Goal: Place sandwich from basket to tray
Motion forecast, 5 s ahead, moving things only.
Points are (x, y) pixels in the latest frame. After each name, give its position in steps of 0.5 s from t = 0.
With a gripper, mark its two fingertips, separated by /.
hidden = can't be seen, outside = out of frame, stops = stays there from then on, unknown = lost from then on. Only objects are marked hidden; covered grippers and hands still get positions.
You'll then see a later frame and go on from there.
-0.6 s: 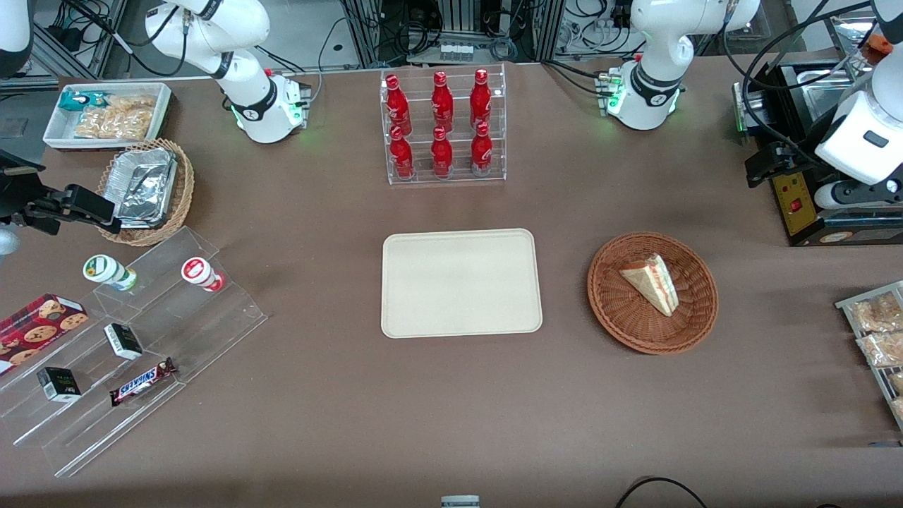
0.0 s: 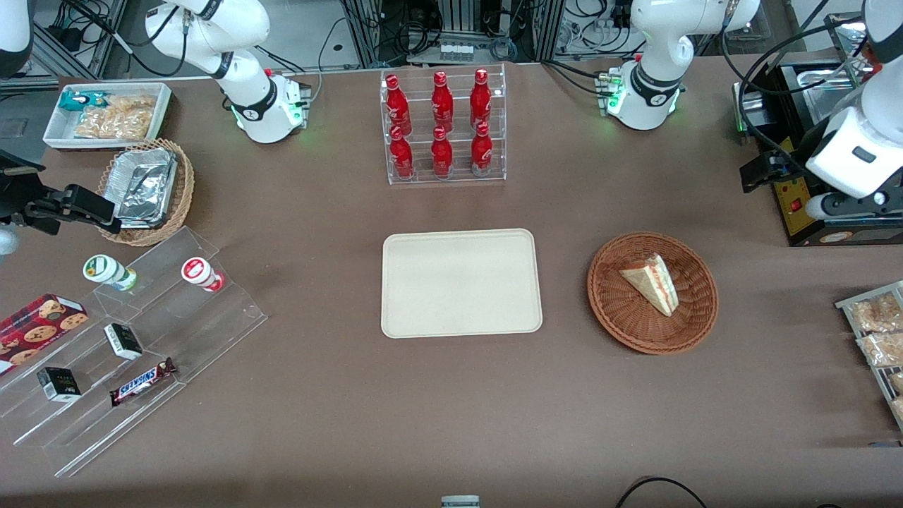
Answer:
wedge sandwich: (652, 284) (652, 284) (652, 284) (652, 284) (652, 284) (652, 286) (654, 291) (655, 296) (634, 298) (570, 293) (516, 284)
gripper: (746, 187)/(805, 181) (692, 229)/(739, 219) (652, 249)/(688, 228) (647, 277)/(679, 253) (637, 287)/(667, 263) (635, 283)/(662, 260) (638, 279)/(655, 265) (647, 280)/(654, 274) (628, 286)/(635, 282) (557, 273)/(566, 272) (508, 261)/(518, 260)

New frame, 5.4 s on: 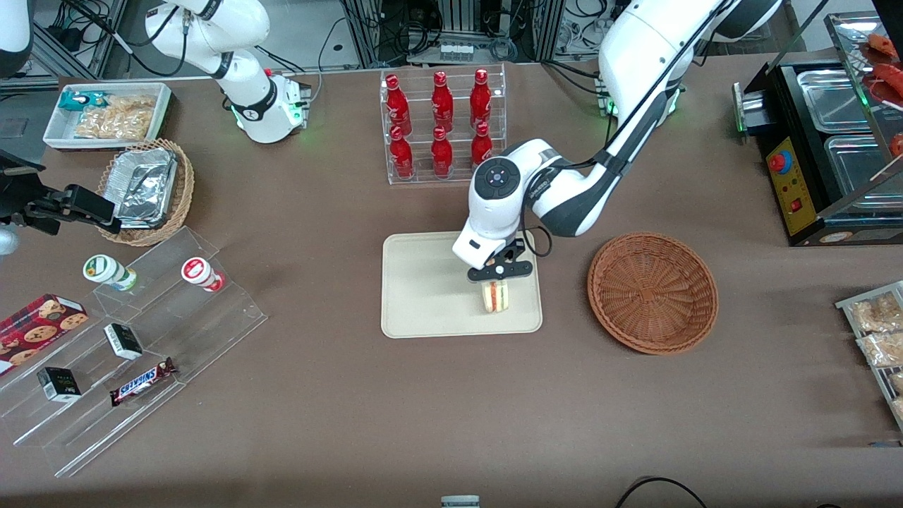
wedge sandwich: (494, 286) (482, 285) (470, 284) (466, 285) stops
gripper: (486, 266)/(496, 264) (477, 266)/(487, 266) (464, 263)/(475, 263) (461, 267)/(473, 266) (450, 266)/(477, 264) (445, 273)/(482, 271) (473, 279)/(516, 272) (554, 258)/(603, 246) (682, 221)/(740, 211) (738, 192)/(795, 180) (736, 191)/(793, 180)

